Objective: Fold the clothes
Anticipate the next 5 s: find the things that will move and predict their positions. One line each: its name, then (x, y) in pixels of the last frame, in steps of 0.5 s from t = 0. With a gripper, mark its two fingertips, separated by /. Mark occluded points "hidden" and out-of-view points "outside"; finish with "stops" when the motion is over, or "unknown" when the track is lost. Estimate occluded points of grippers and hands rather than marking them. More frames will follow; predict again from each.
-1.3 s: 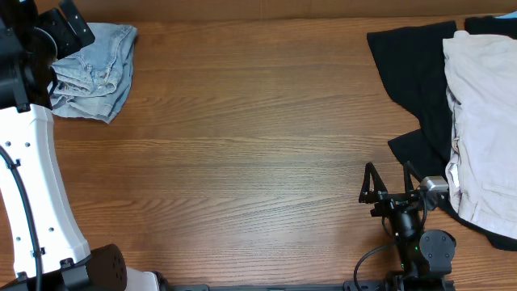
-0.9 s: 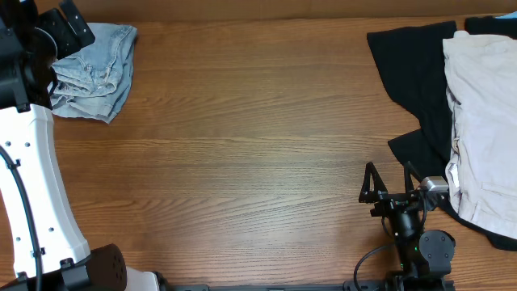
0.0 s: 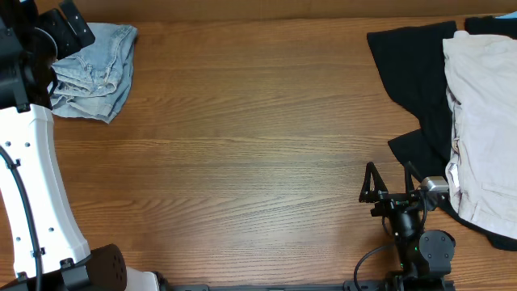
robot's left gripper: (25, 41)/(75, 18) (42, 47)/(94, 27) (85, 144)/(134, 127) (116, 176)/(156, 162) (122, 185)/(161, 172) stops

